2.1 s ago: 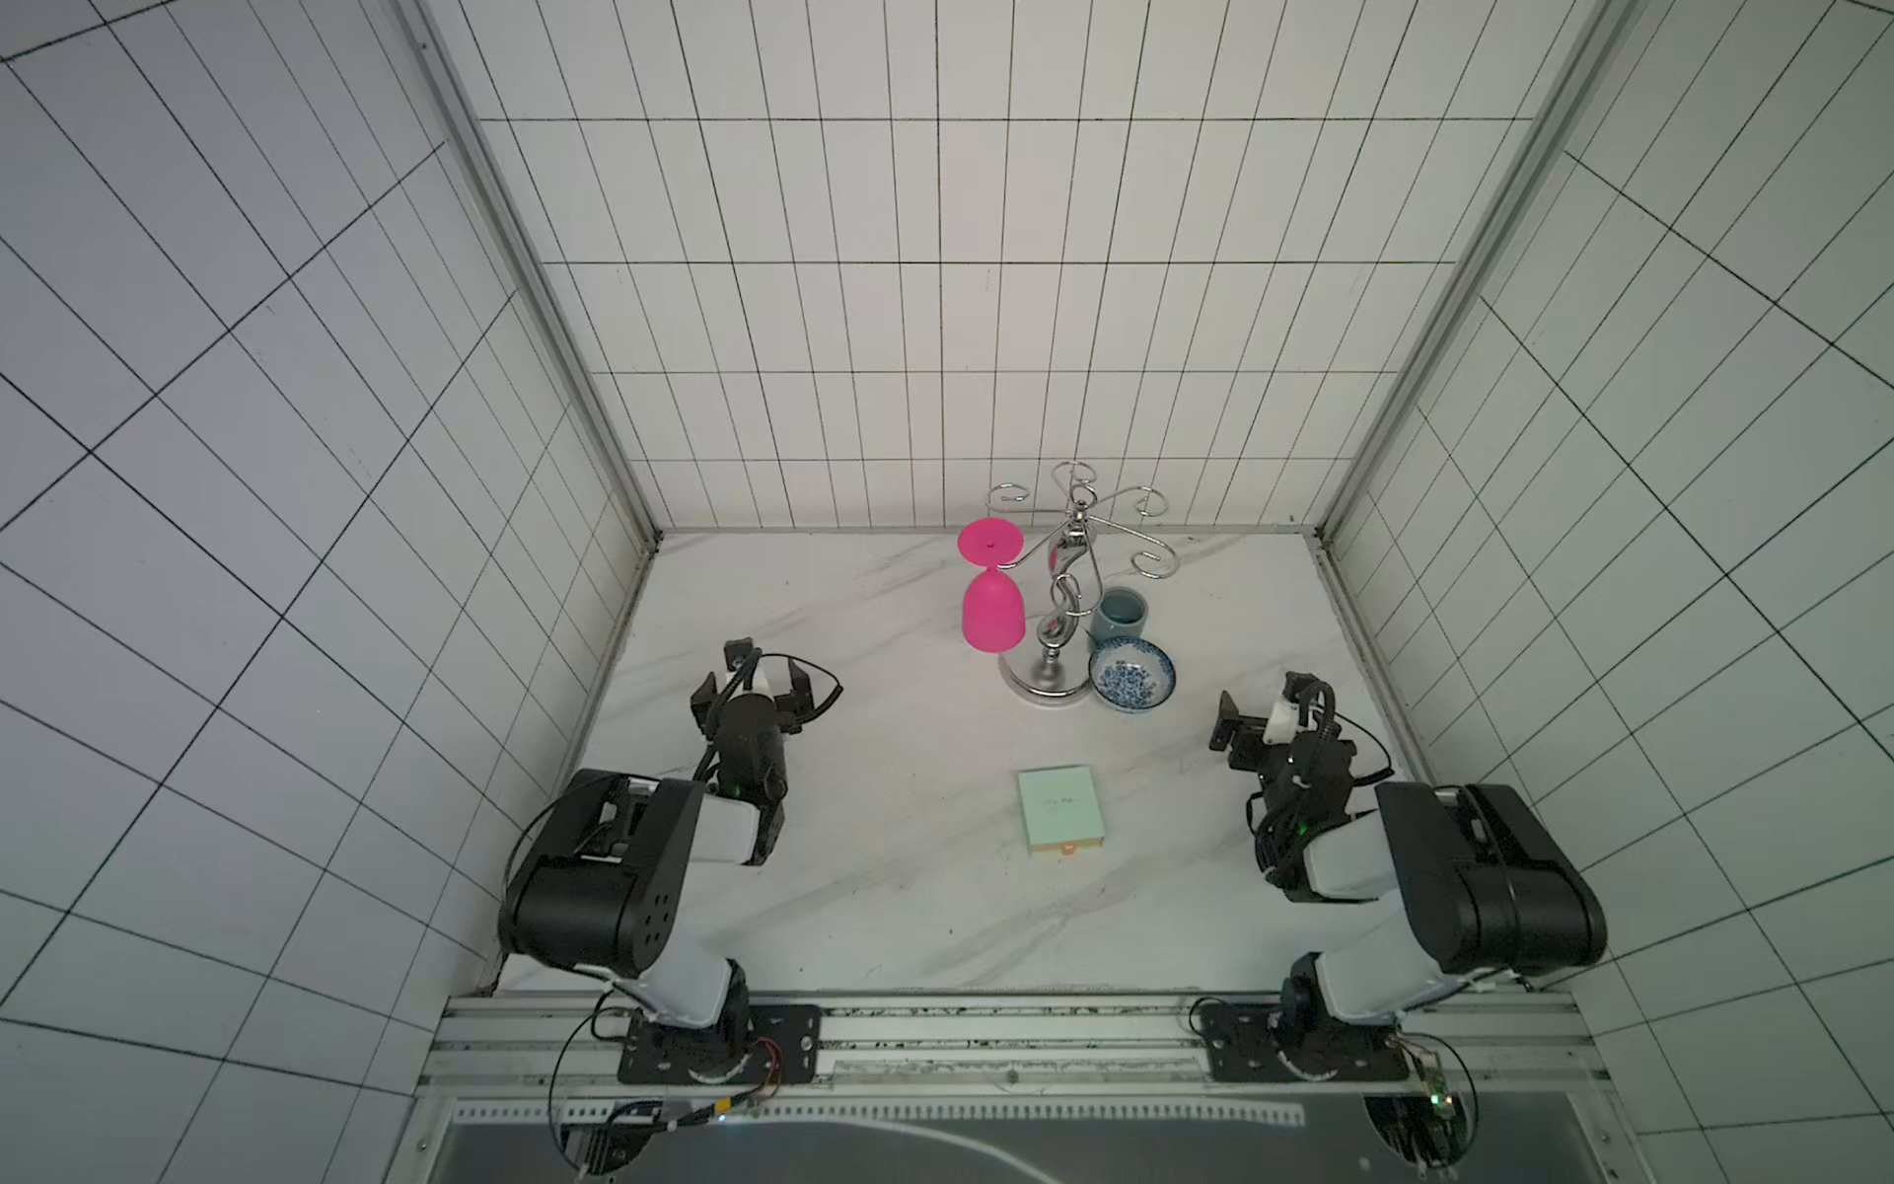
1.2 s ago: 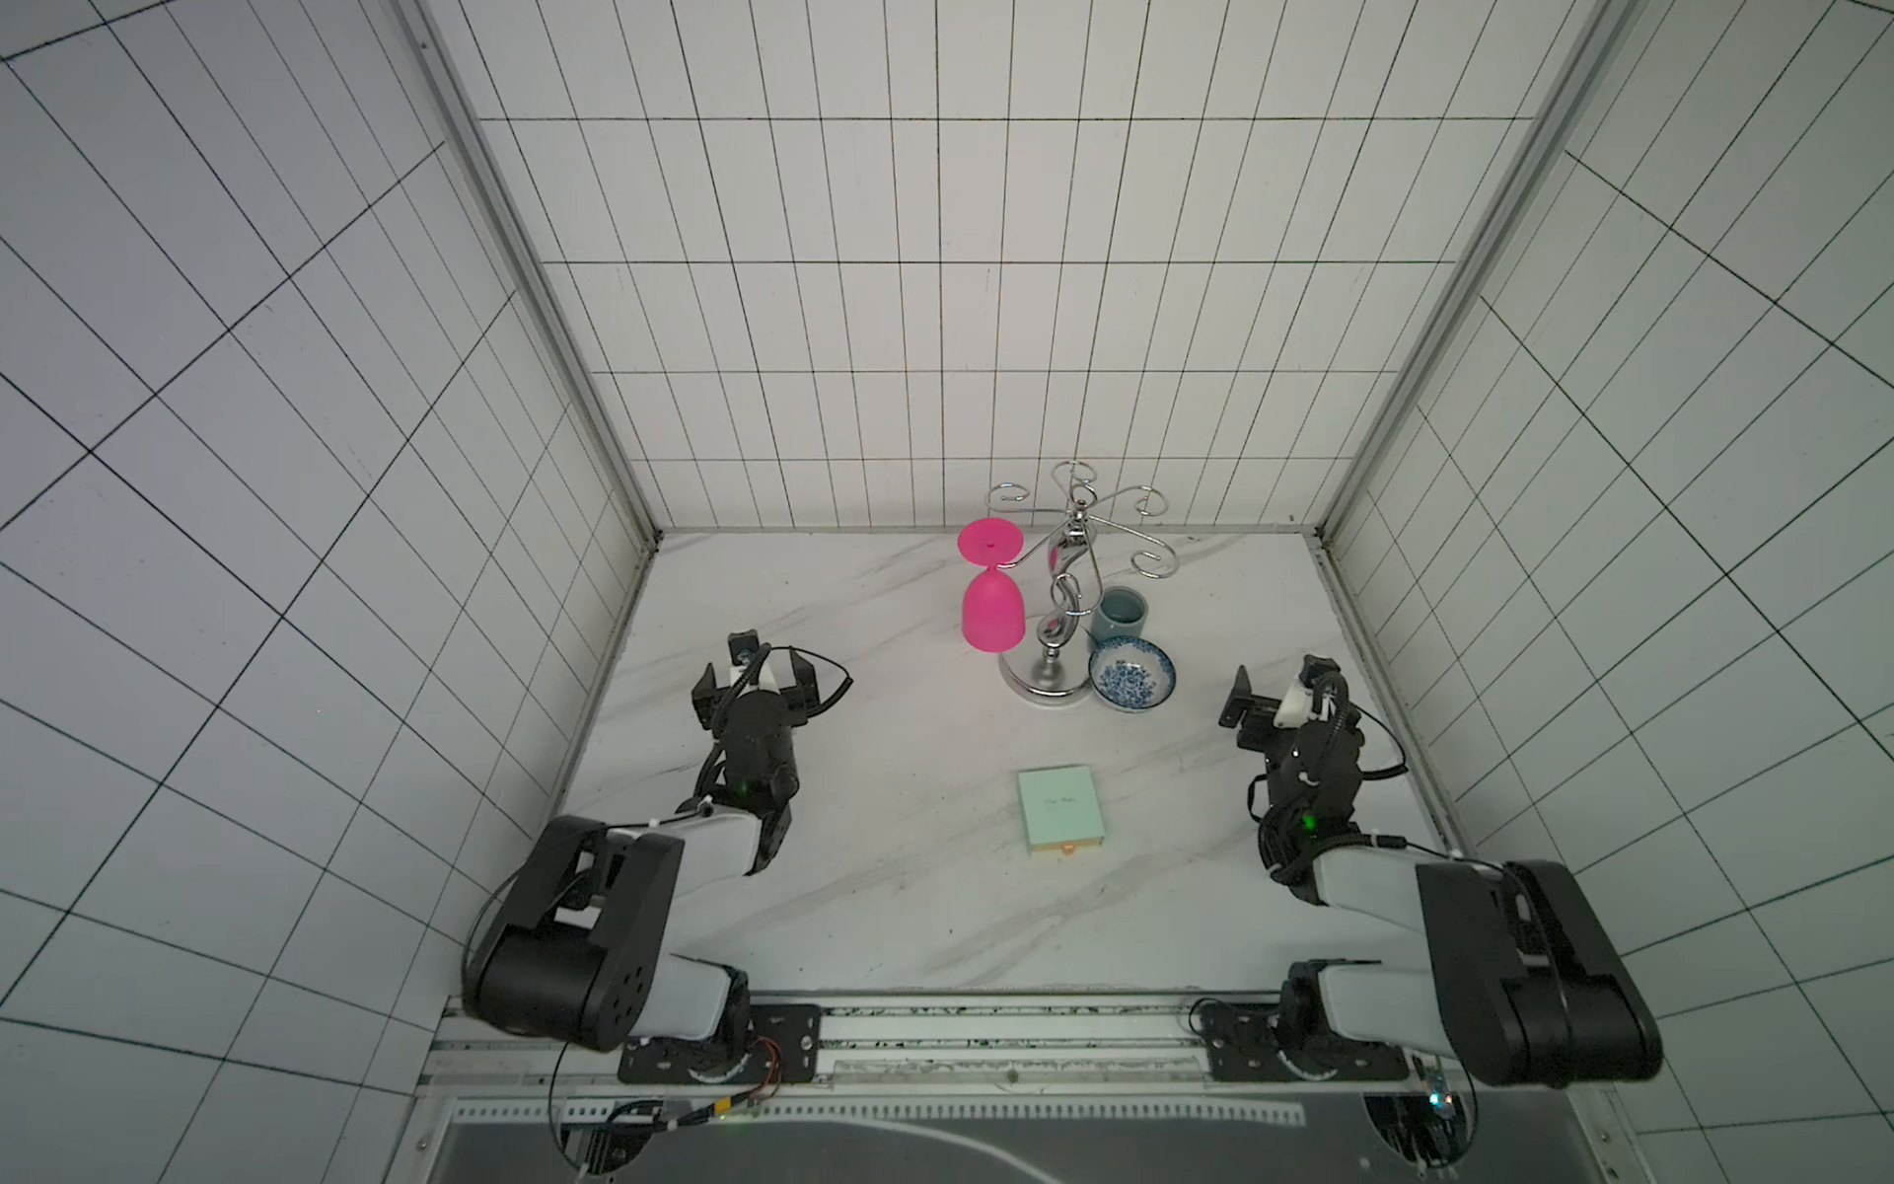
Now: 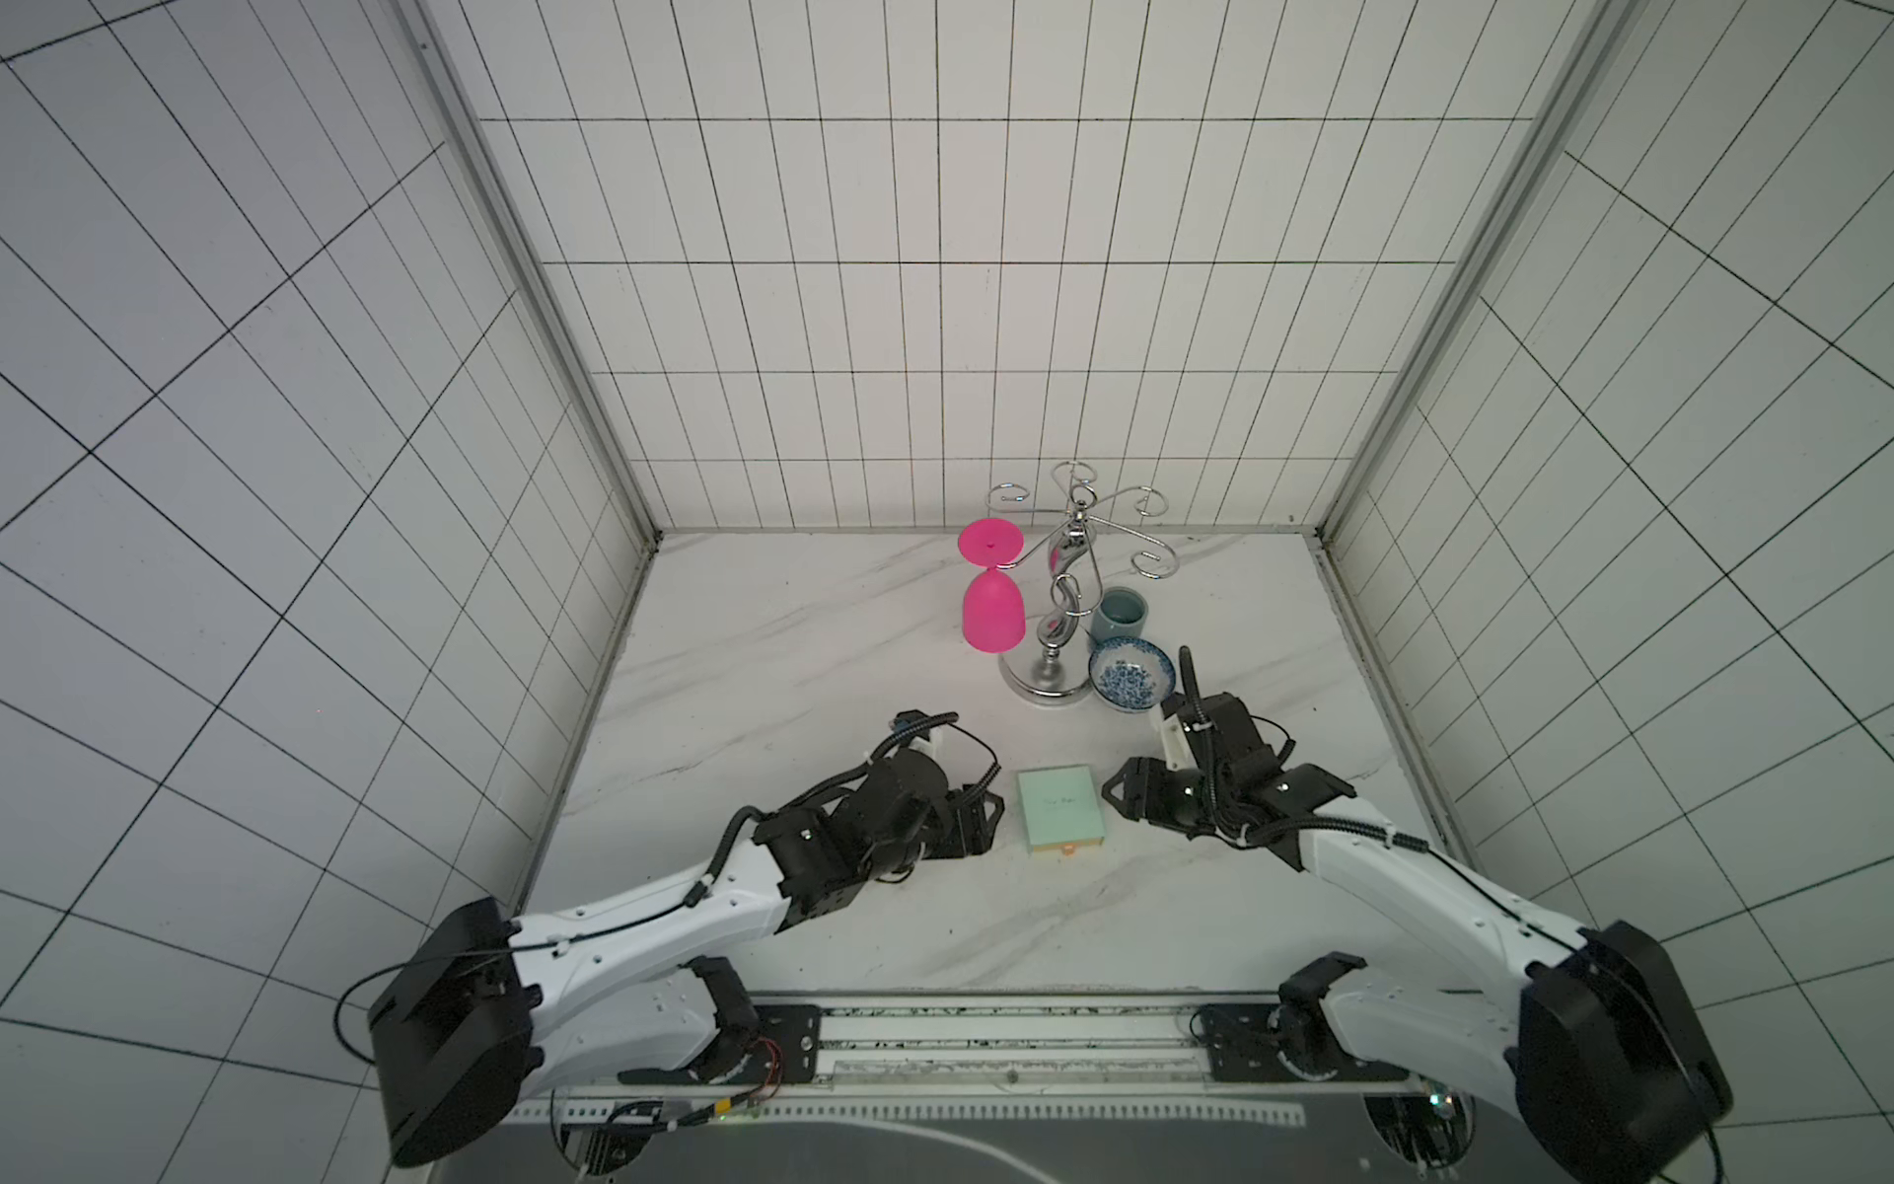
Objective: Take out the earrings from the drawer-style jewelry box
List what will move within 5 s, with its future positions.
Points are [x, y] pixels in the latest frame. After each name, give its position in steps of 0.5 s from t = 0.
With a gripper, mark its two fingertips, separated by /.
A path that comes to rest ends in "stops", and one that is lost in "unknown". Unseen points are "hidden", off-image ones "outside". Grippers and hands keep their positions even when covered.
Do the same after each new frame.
mint green jewelry box: [1060, 808] [1039, 803] [990, 790] [971, 790] [971, 790] [974, 787] [975, 787] [977, 786] stops
left gripper: [977, 784]/[1003, 802] [976, 793]/[1003, 813] [926, 784]/[952, 802] [916, 785]/[940, 803] [945, 795]/[968, 819] [949, 776]/[976, 796] [929, 762]/[952, 783] [948, 774]/[969, 800] stops
right gripper: [1104, 793]/[1127, 767] [1062, 797]/[1086, 769] [1011, 789]/[1035, 760] [996, 775]/[1020, 752] [1021, 852]/[1053, 835] [1017, 848]/[1050, 833] [1006, 860]/[1040, 842] [997, 848]/[1032, 831] [995, 832]/[1026, 818] [988, 811]/[1018, 799] [994, 811]/[1012, 802]

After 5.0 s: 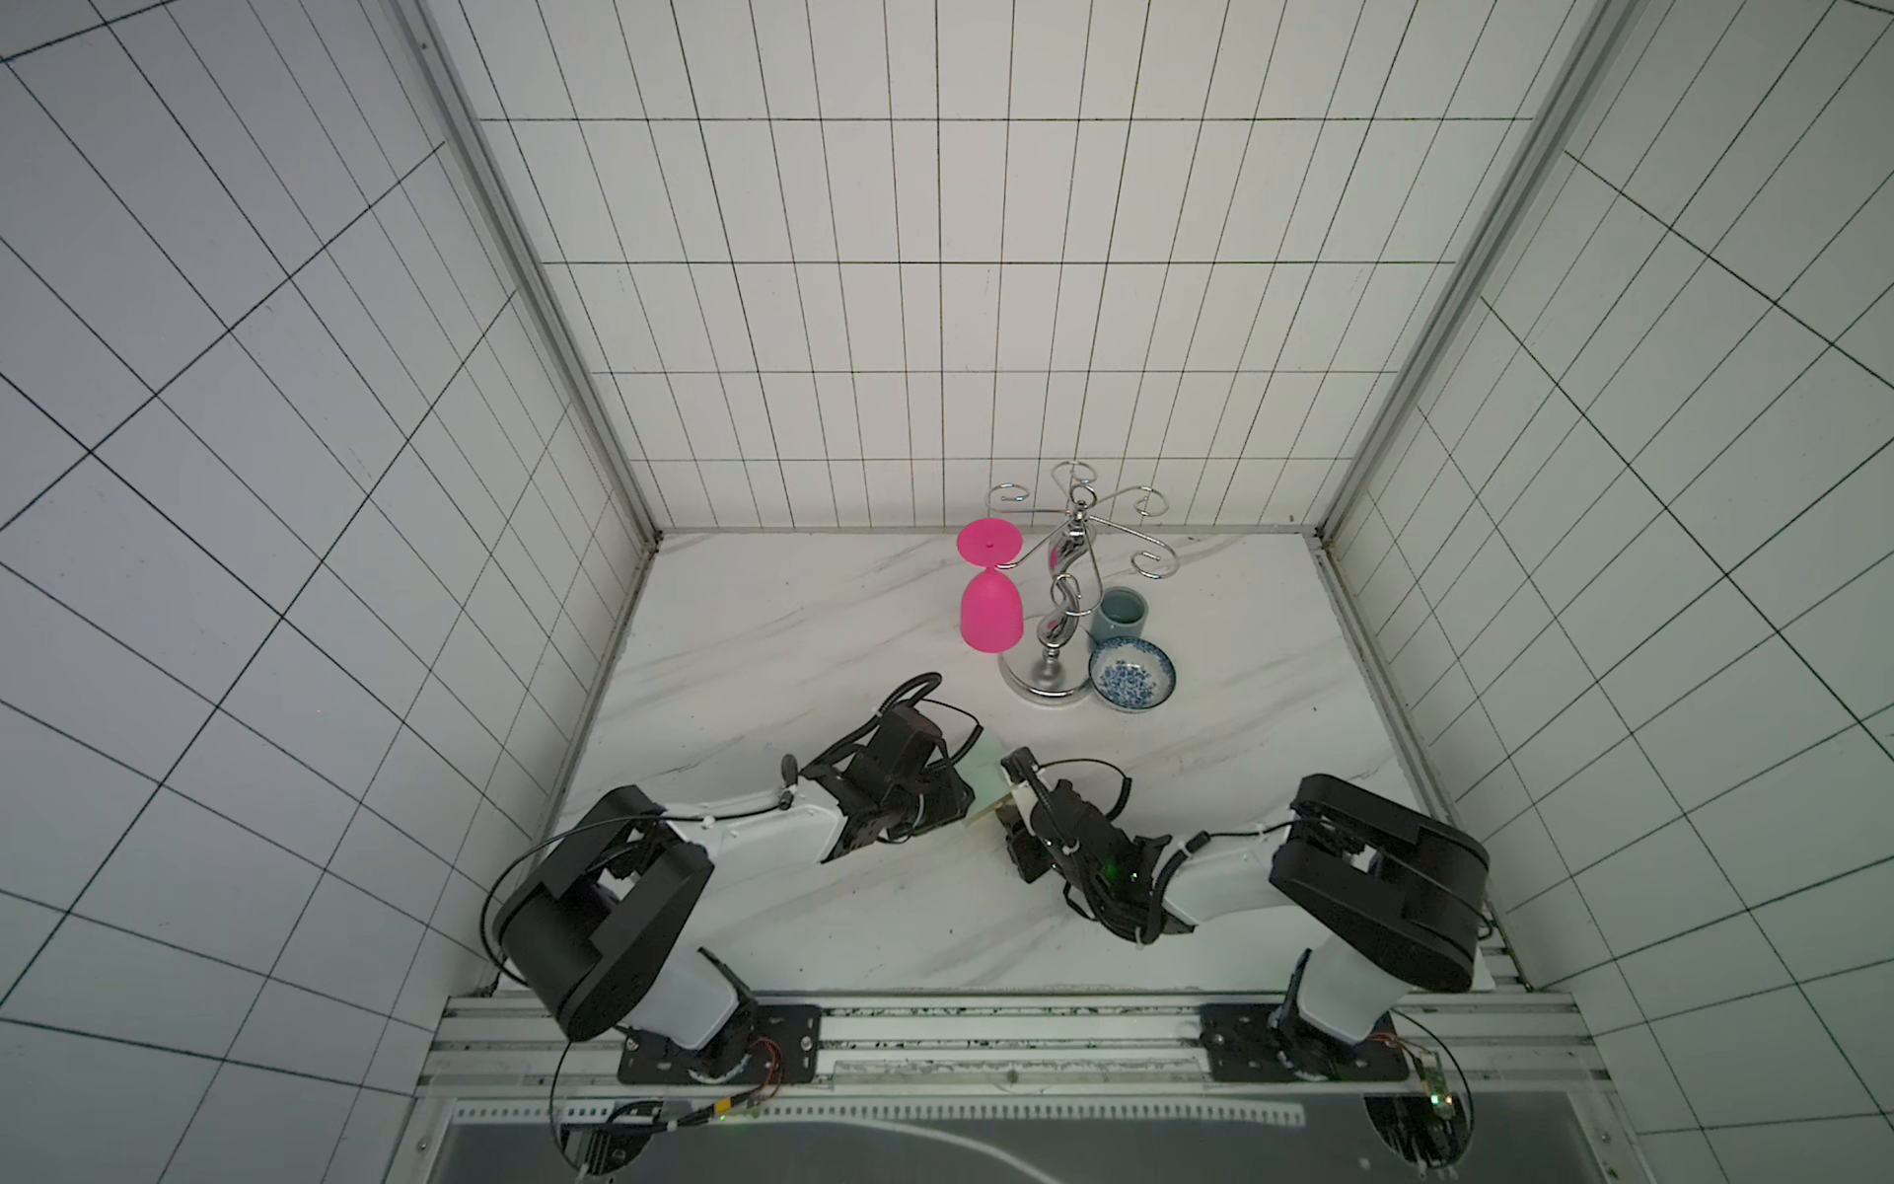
right gripper: [994, 811]/[1012, 802] [994, 808]/[1003, 802] [994, 808]/[1001, 802] [999, 808]/[1005, 802] [1003, 813]/[1009, 807] [1010, 827]/[1015, 821] [1017, 841]/[1023, 835] [1022, 852]/[1029, 846] [1025, 858]/[1033, 852] [1026, 860]/[1041, 851] [1019, 843]/[1043, 832]

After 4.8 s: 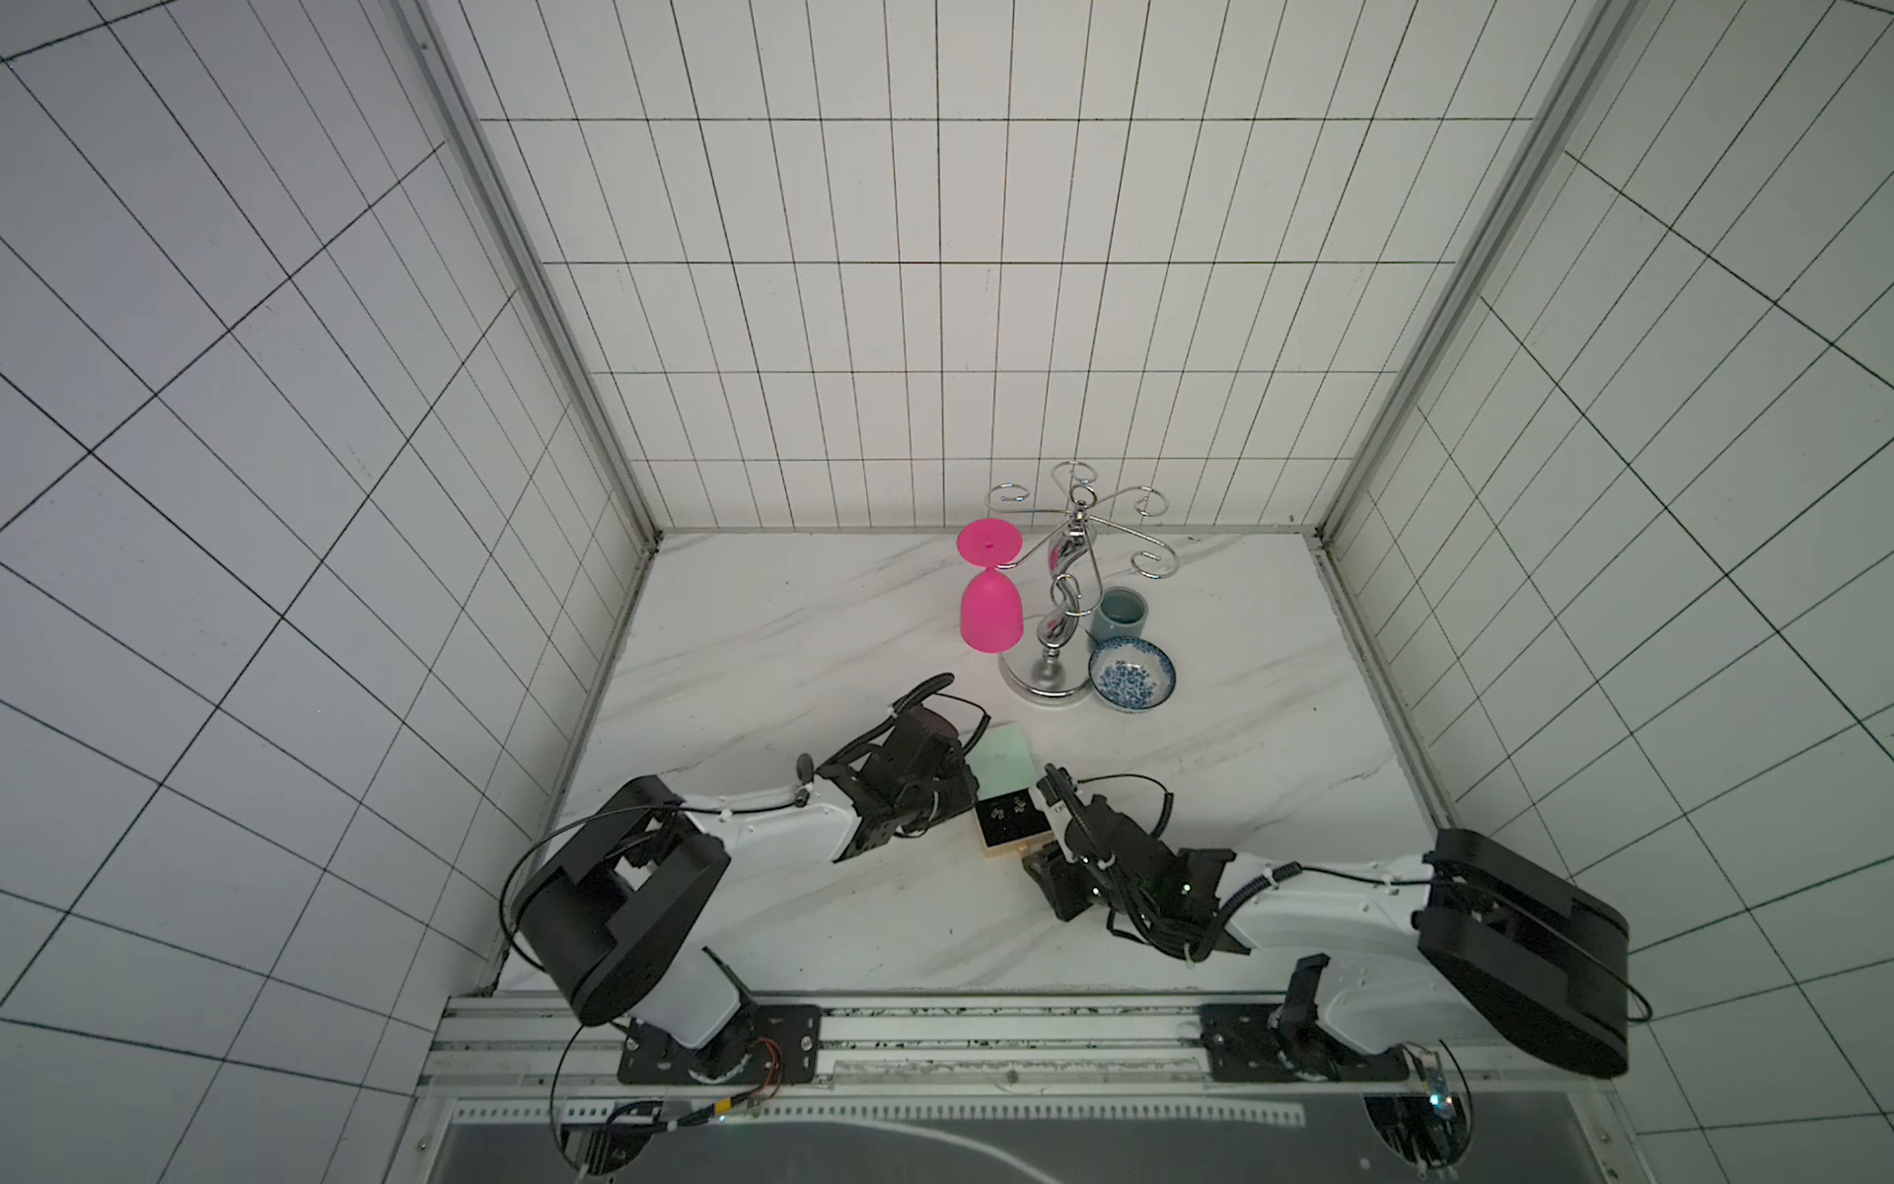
right gripper: [1024, 858]/[1048, 844] [1012, 820]/[1036, 814] [1015, 812]/[1038, 809] [1013, 814]/[1036, 811] [1014, 816]/[1034, 813] [1016, 815]/[1031, 812] [1017, 810]/[1028, 807] [1019, 807]/[1027, 804] [1020, 803]/[1027, 801] [1019, 793]/[1025, 790] [1041, 786]/[1047, 783]

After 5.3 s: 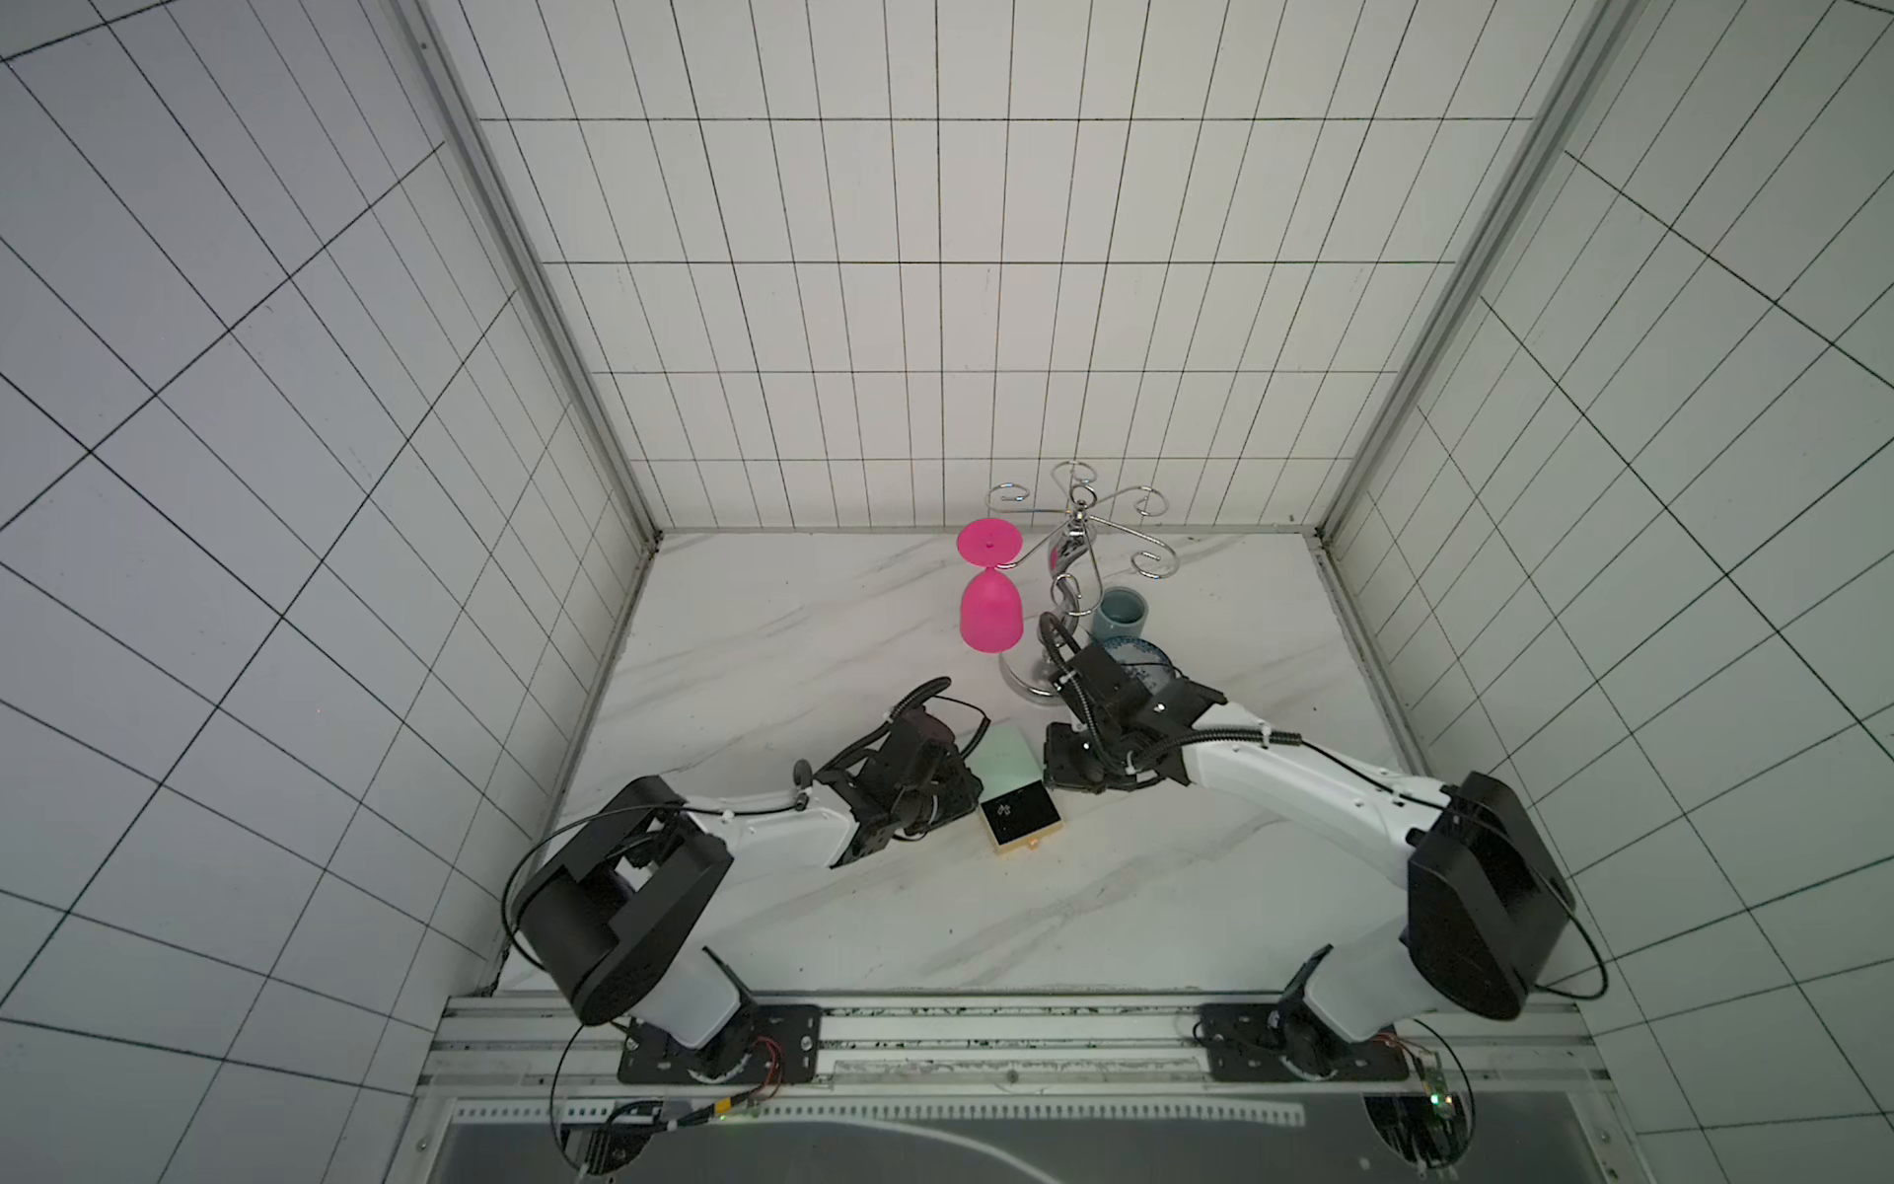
left gripper: [962, 764]/[983, 793] [962, 764]/[983, 793] [961, 759]/[981, 788] [953, 732]/[971, 753] stops
right gripper: [1060, 784]/[1065, 781] [1082, 806]/[1091, 795] [1087, 821]/[1100, 804] [1033, 810]/[1051, 799] [997, 806]/[1018, 800] [997, 814]/[1018, 809] stops

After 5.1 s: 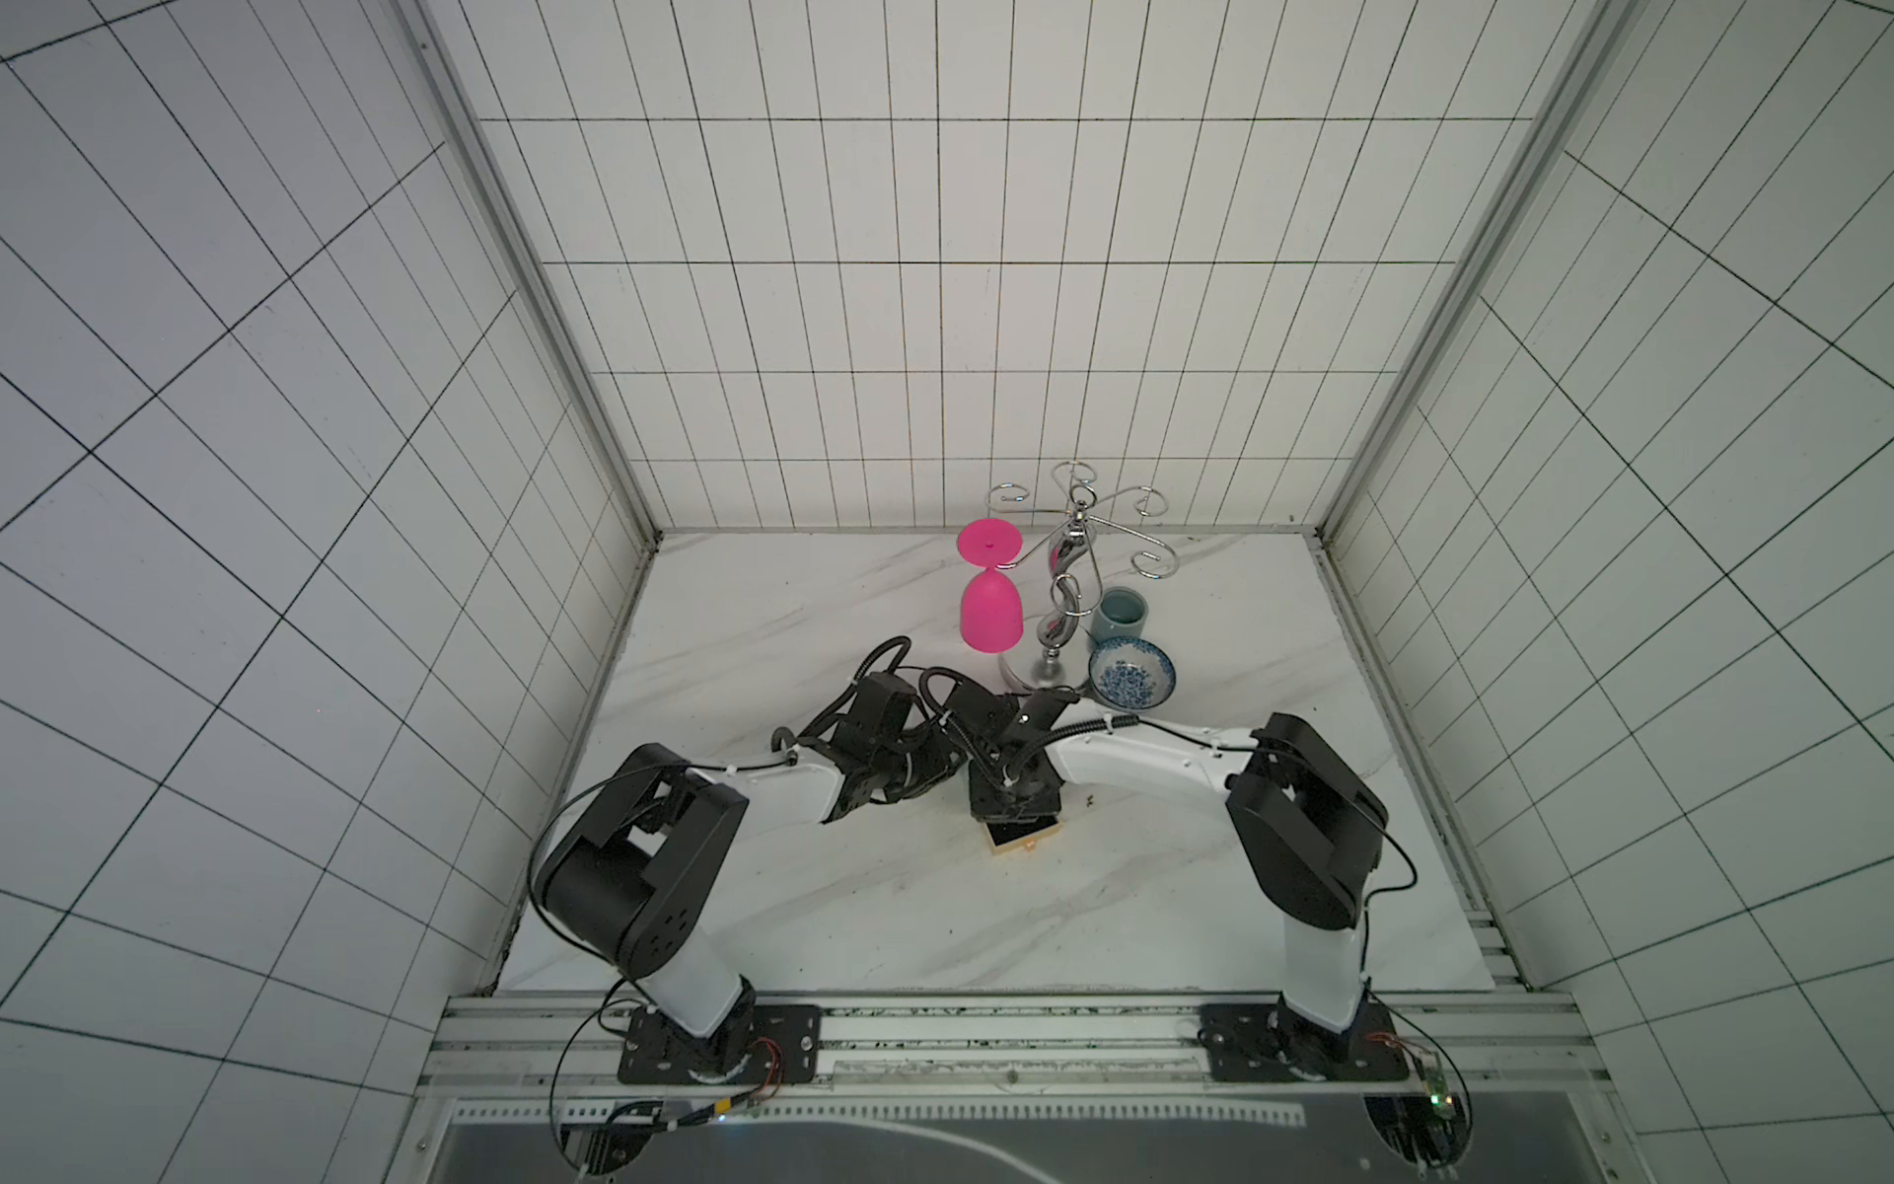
right gripper: [997, 814]/[1006, 811] [997, 814]/[1005, 811] [998, 814]/[1004, 811] [1000, 813]/[1006, 810] [1002, 812]/[1008, 809] [1003, 809]/[1009, 806] [1010, 789]/[1016, 786] [1100, 815]/[1106, 812] stops

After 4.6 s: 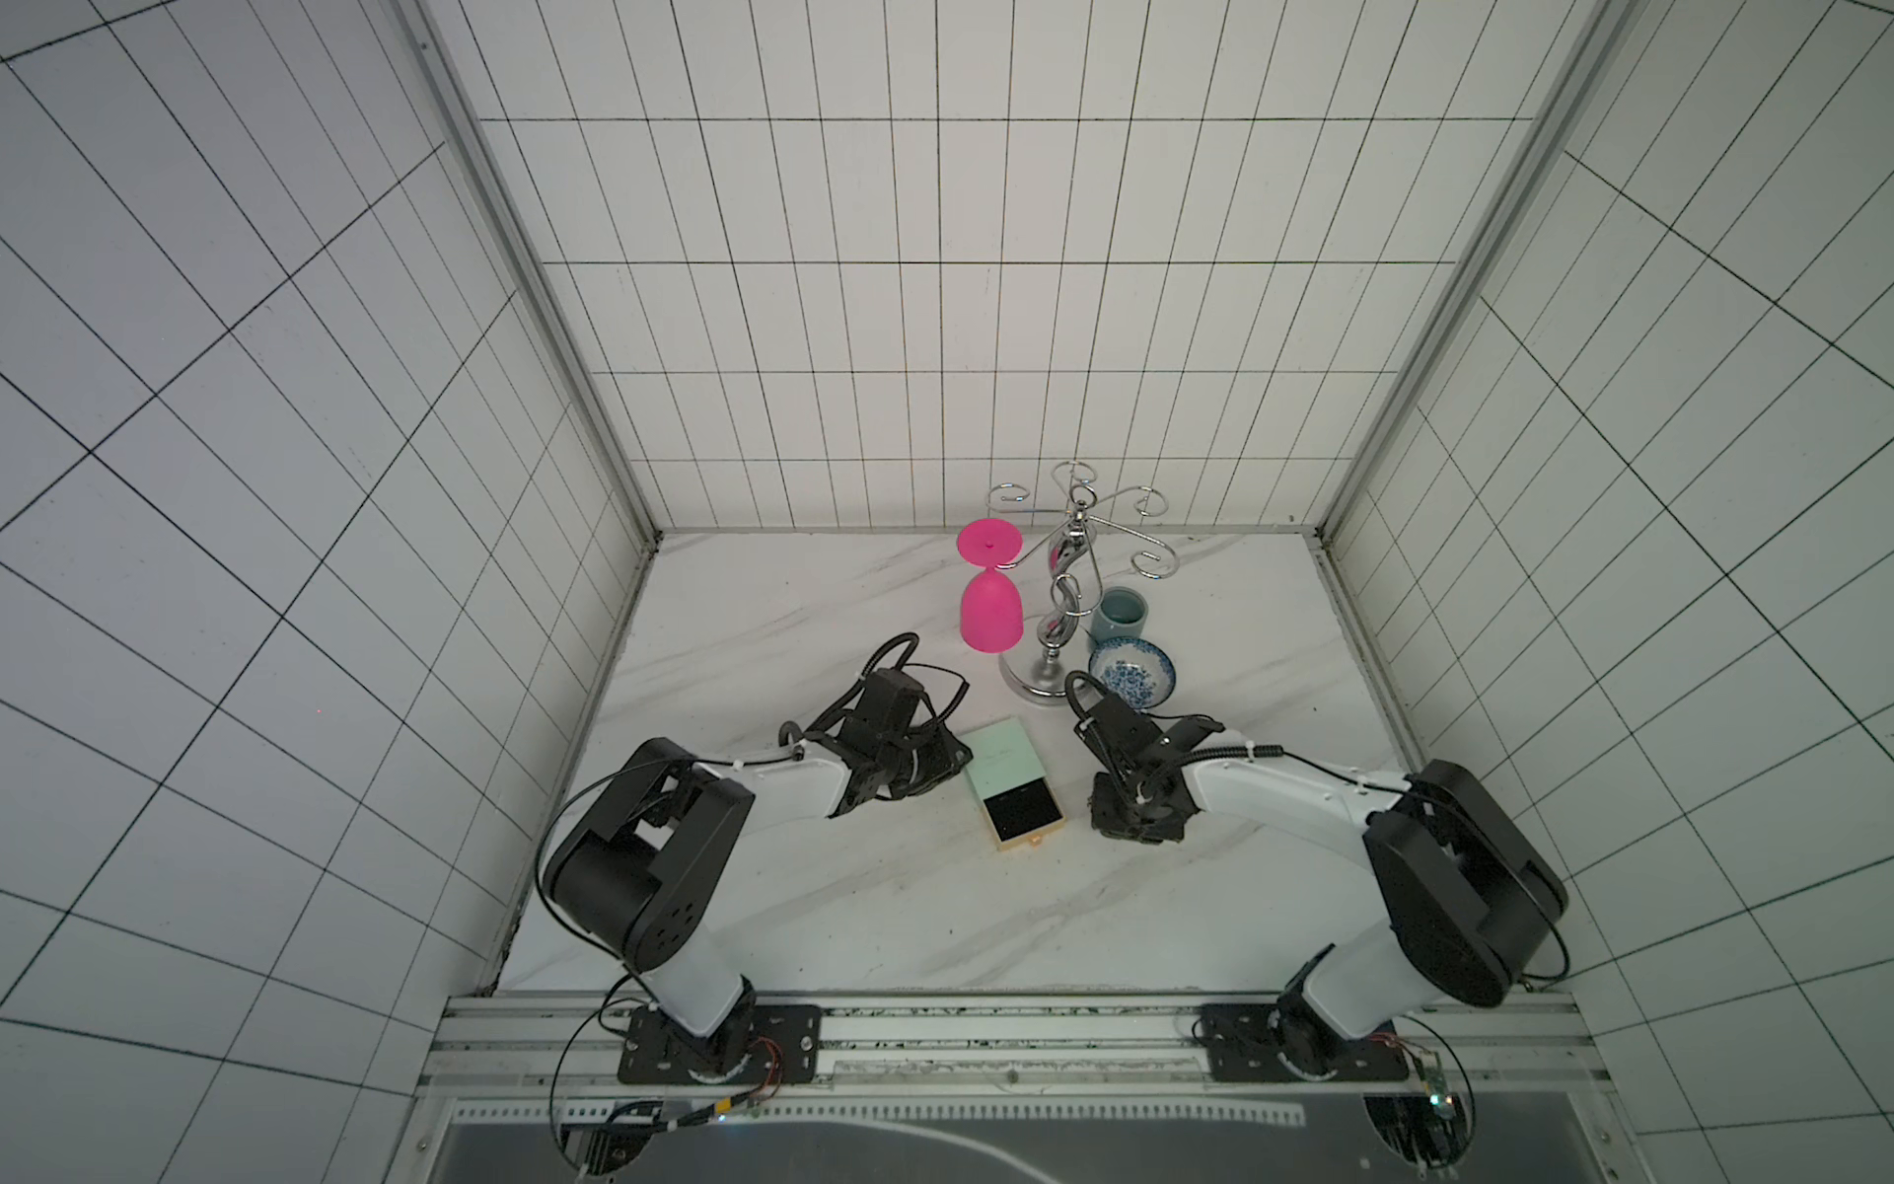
left gripper: [953, 734]/[974, 755] [953, 734]/[974, 755] [956, 734]/[977, 755] [958, 734]/[979, 755] [960, 736]/[980, 756] [962, 737]/[981, 758] [962, 737]/[983, 758] [953, 687]/[985, 707] [833, 690]/[869, 671] [704, 716]/[790, 702] [713, 710]/[796, 702]
right gripper: [1110, 826]/[1127, 820] [1101, 817]/[1119, 808] [1054, 858]/[1068, 850] [1047, 863]/[1060, 854] [1036, 852]/[1048, 844] [1021, 832]/[1033, 823] [1012, 820]/[1024, 811] [1107, 778]/[1113, 737] [1193, 753]/[1221, 720] [1219, 699]/[1305, 704] [1228, 690]/[1308, 696]

